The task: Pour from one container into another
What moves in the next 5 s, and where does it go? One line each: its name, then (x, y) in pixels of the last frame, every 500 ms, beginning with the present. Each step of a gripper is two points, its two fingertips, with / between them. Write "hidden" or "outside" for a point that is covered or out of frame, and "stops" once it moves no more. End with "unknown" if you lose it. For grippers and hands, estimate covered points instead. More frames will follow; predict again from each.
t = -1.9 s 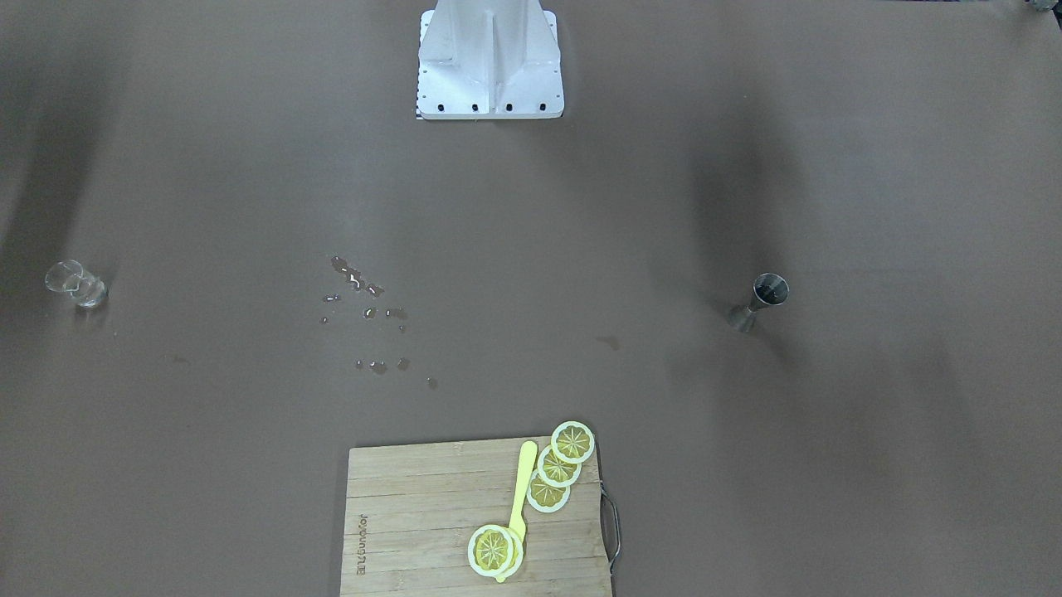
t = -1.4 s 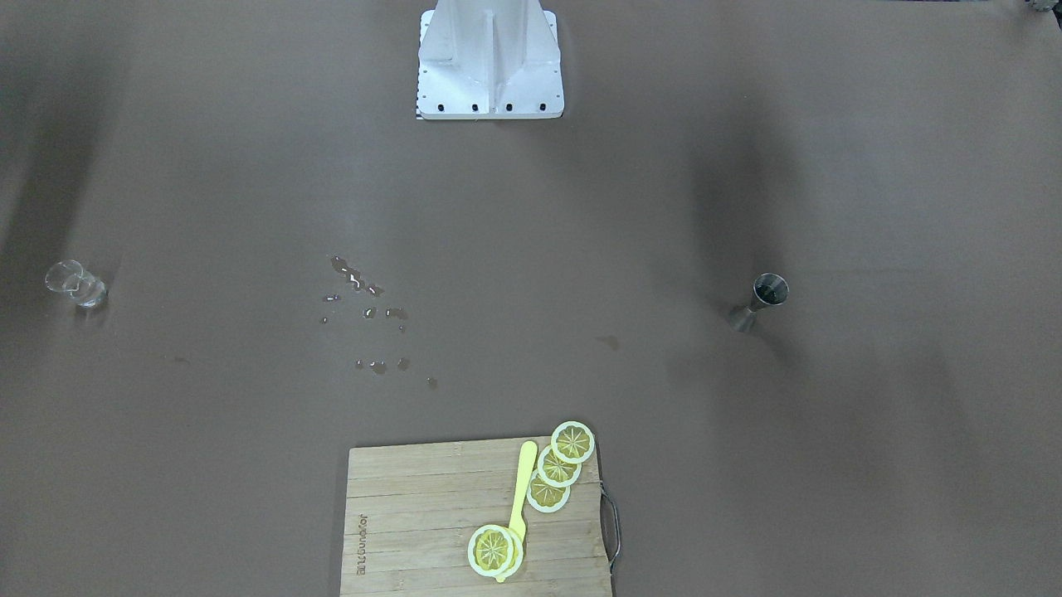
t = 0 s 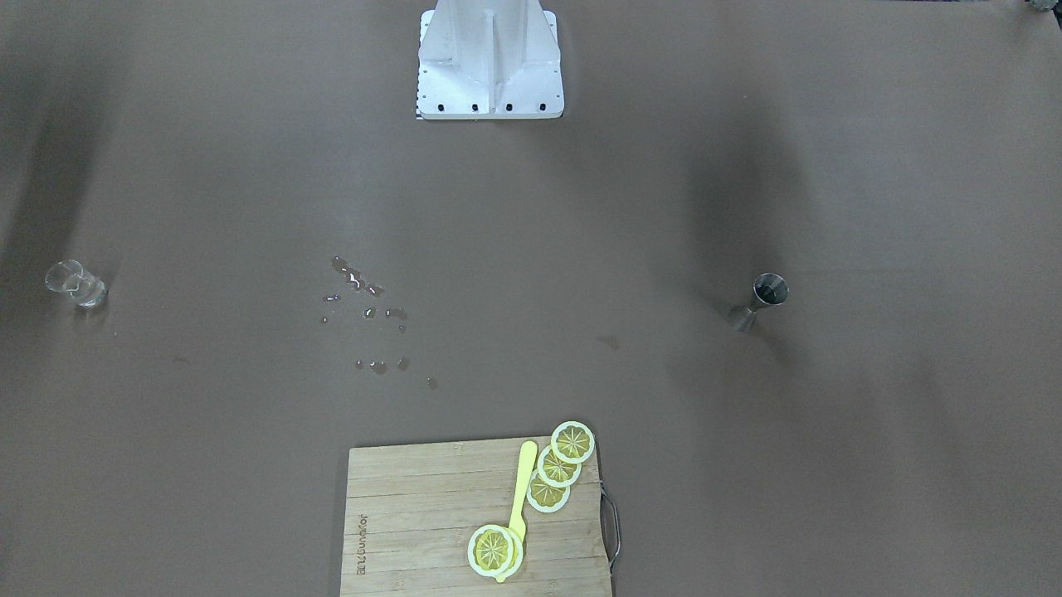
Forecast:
robot's left gripper: outside outside outside (1048, 259)/(980, 255) (962, 270)/(895, 267) (865, 288)/(801, 282) (803, 300)/(737, 299) (769, 290)/(698, 290) (786, 264)/(716, 264) (818, 253)/(748, 256) (826, 254)/(758, 259)

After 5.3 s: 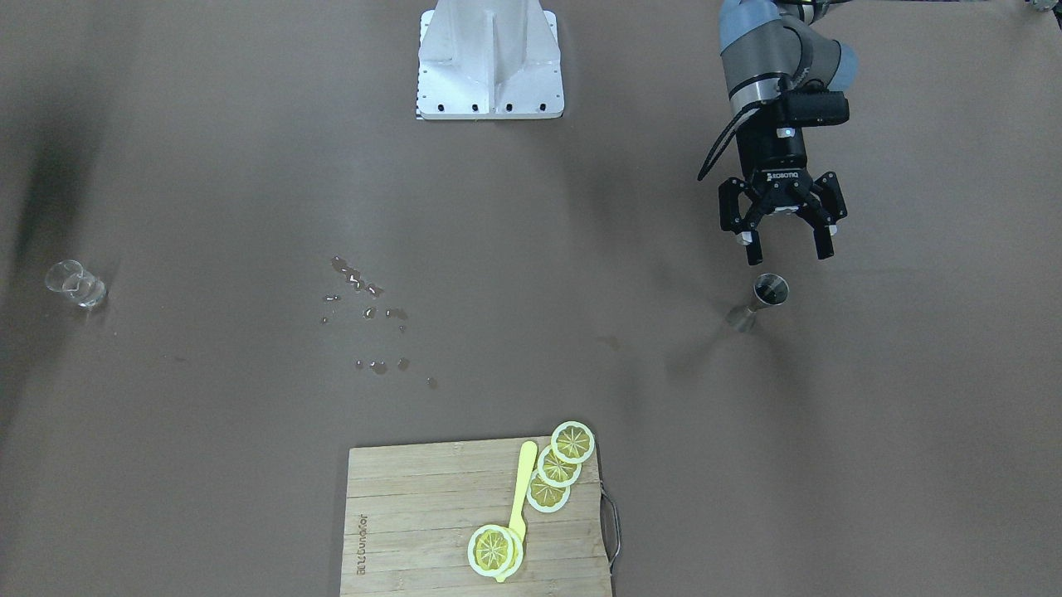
robot's left gripper: (824, 260)/(759, 266) (817, 275)/(755, 282) (809, 289)/(750, 297) (804, 299)/(748, 309) (798, 307)/(742, 317) (796, 312)/(741, 323) (795, 314)/(740, 326) (788, 311)/(734, 323) (787, 311)/(734, 322) (785, 311)/(733, 322) (771, 322)/(750, 326)
robot's right gripper: outside outside outside (37, 237)/outside (66, 248)/(13, 289) (76, 257)/(22, 297) (90, 261)/(36, 299) (104, 266)/(51, 304) (100, 270)/(46, 309) stops

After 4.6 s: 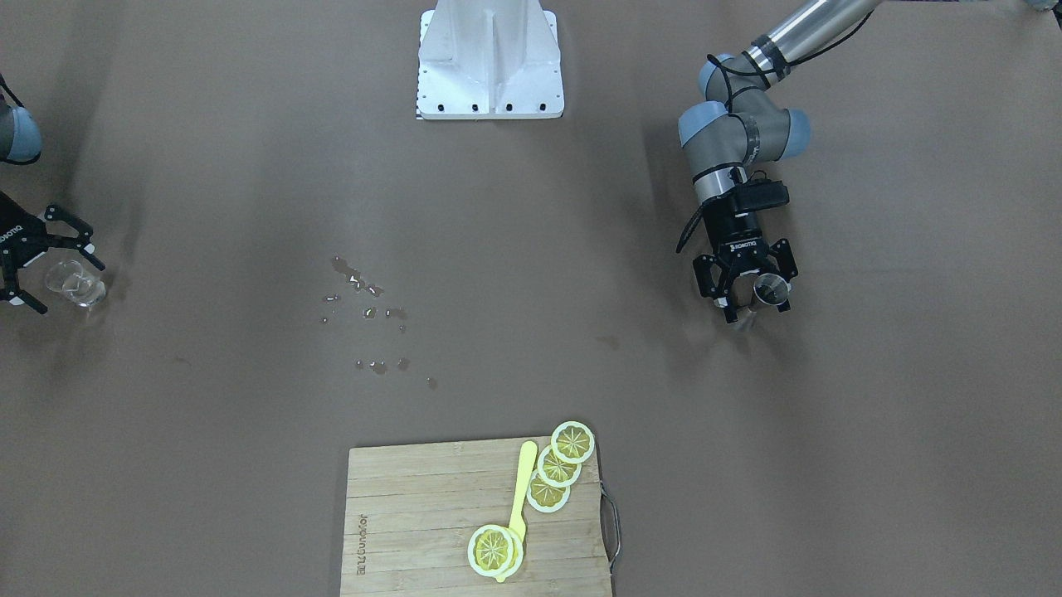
clear glass measuring cup: (76, 284) (76, 284) (76, 284) (76, 284) (76, 284) (77, 284) (79, 285) (83, 286) (111, 302) (146, 314) (181, 302)
steel jigger: (758, 302) (758, 302) (758, 303) (757, 301) (756, 296) (745, 290) (727, 284) (707, 278) (655, 269) (595, 256) (540, 250)
robot's left gripper: (784, 312)/(734, 323) (770, 322)/(751, 326) (769, 323)/(752, 326) (765, 322)/(753, 325) (761, 318)/(748, 321) (748, 312)/(736, 314) (739, 308)/(725, 310) (712, 305)/(698, 306) (667, 296)/(653, 295) (600, 279)/(587, 274) (540, 271)/(530, 263)
robot's right gripper: (101, 270)/(47, 309) (101, 278)/(46, 316) (109, 281)/(55, 319) (114, 284)/(61, 322) (115, 284)/(65, 321) (112, 288)/(72, 317) (108, 293)/(81, 313) (114, 291)/(87, 312) (144, 303)/(120, 328) (181, 323)/(157, 351) (216, 308)/(194, 337)

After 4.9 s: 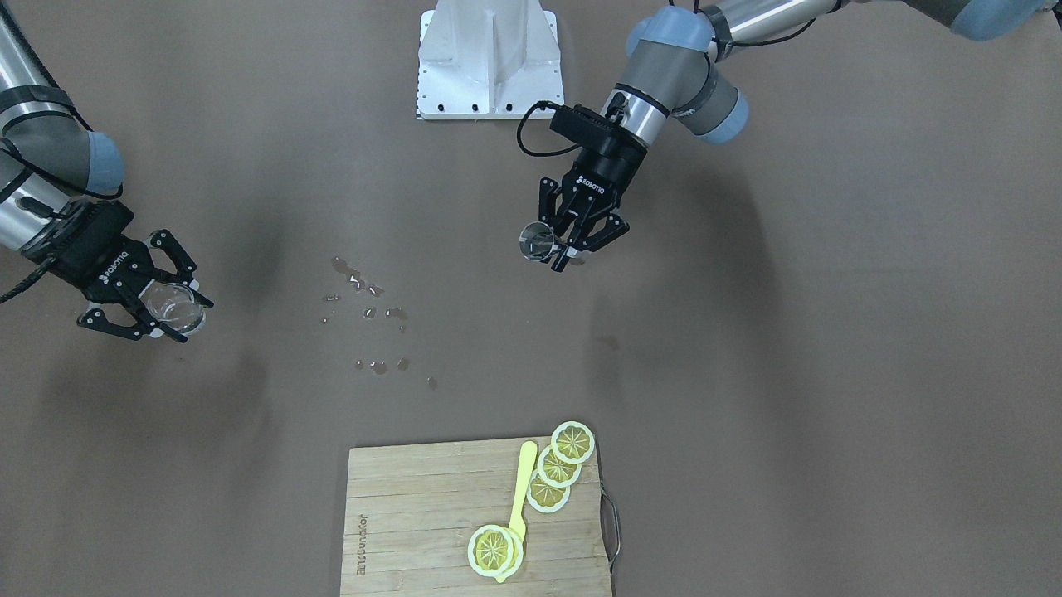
clear glass measuring cup: (173, 307) (200, 292) (228, 276) (264, 264) (308, 255) (327, 248) (341, 241) (353, 235) (365, 229) (370, 228) (374, 228)
steel jigger: (549, 245) (517, 261) (484, 277) (456, 282) (433, 276) (423, 271) stops
robot's left gripper: (556, 272)/(545, 265) (509, 281)/(501, 271) (477, 307)/(472, 295) (452, 317)/(449, 304) (429, 301)/(427, 289) (414, 291)/(412, 279) stops
robot's right gripper: (207, 312)/(184, 342) (235, 301)/(215, 330) (265, 280)/(247, 311) (299, 266)/(281, 297) (329, 259)/(312, 291) (344, 253)/(328, 285) (352, 242)/(338, 273) (362, 230)/(351, 262) (368, 227)/(358, 259) stops

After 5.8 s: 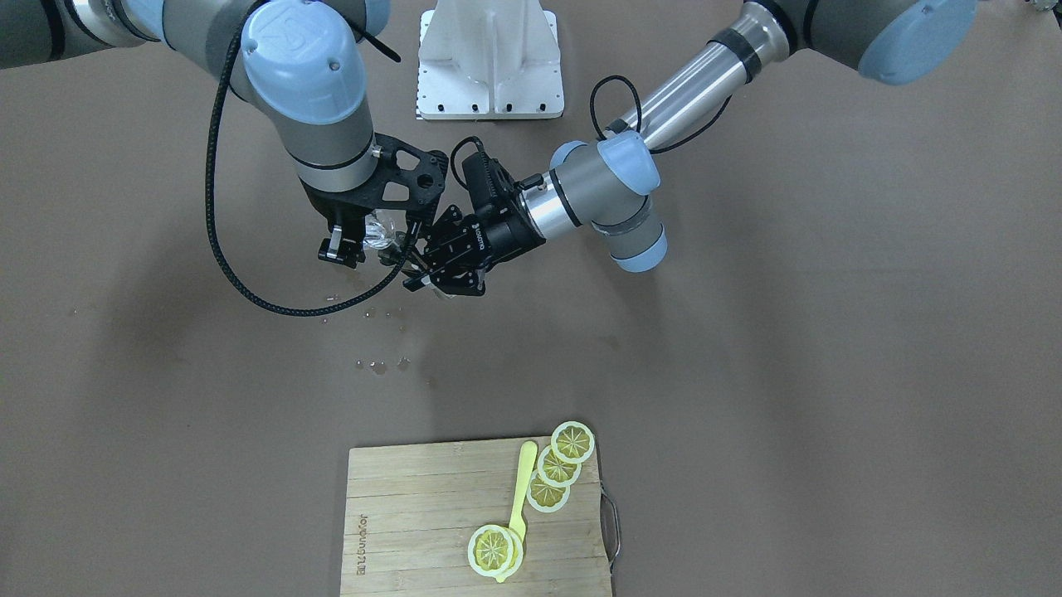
clear glass measuring cup: (380, 231) (382, 231) (383, 230) (382, 228) (373, 224) (360, 218) (346, 213) (307, 211) (255, 215) (170, 236) (99, 254)
steel jigger: (417, 265) (417, 262) (418, 260) (422, 258) (422, 257) (421, 256) (420, 255) (423, 253) (439, 248) (500, 236) (574, 221)
robot's left gripper: (406, 286)/(404, 274) (405, 284)/(403, 272) (408, 280)/(406, 269) (414, 278)/(412, 267) (414, 278)/(412, 267) (413, 278)/(411, 266) (413, 277)/(411, 266) (414, 276)/(412, 264) (436, 261)/(434, 249) (489, 257)/(483, 245) (562, 250)/(552, 238)
robot's right gripper: (370, 226)/(360, 258) (371, 223)/(361, 255) (369, 218)/(360, 251) (368, 218)/(359, 251) (372, 226)/(364, 259) (369, 226)/(360, 259) (351, 216)/(340, 249) (307, 215)/(294, 246) (249, 225)/(234, 255) (182, 236)/(164, 265) (130, 259)/(110, 288)

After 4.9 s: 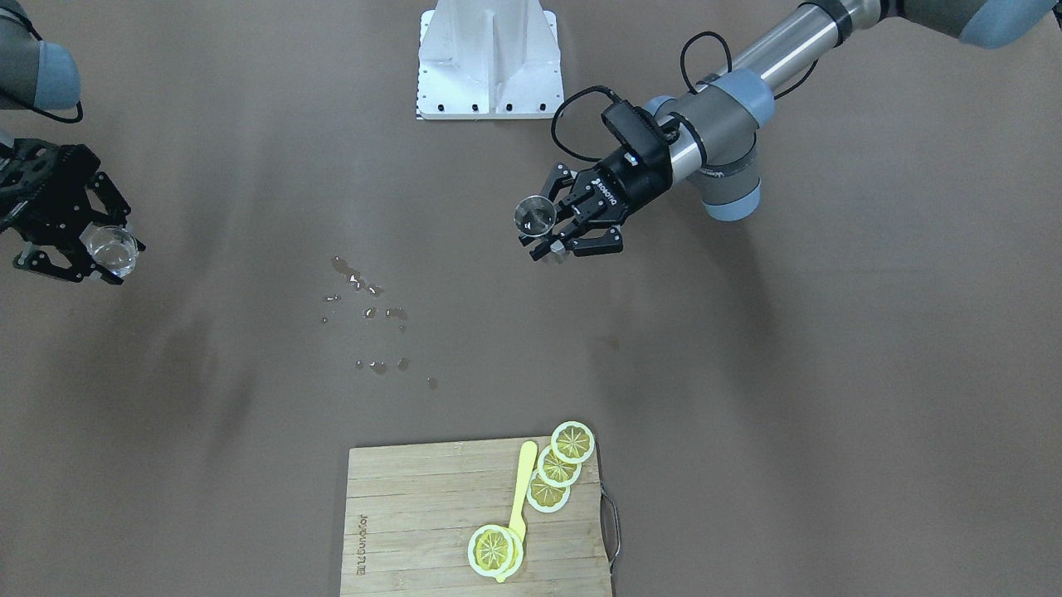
clear glass measuring cup: (109, 250) (72, 264) (43, 259) (29, 258) (20, 266) (20, 275) (27, 283) (33, 291) (39, 295) (43, 296) (47, 297)
steel jigger: (543, 227) (650, 208) (742, 218) (789, 236) (819, 252) (844, 263) (866, 271) (889, 278) (901, 283) stops
robot's left gripper: (537, 254)/(528, 242) (631, 243)/(618, 233) (732, 249)/(716, 243) (785, 270)/(768, 269) (819, 284)/(803, 286) (853, 292)/(839, 296) (878, 297)/(864, 302) (908, 302)/(897, 309) (917, 303)/(907, 310) stops
robot's right gripper: (141, 253)/(122, 282) (109, 267)/(89, 294) (78, 262)/(57, 288) (65, 262)/(43, 287) (54, 266)/(32, 290) (51, 276)/(27, 301) (53, 284)/(28, 308) (61, 292)/(37, 316) (72, 295)/(49, 320) (79, 298)/(56, 323) (81, 298)/(58, 323)

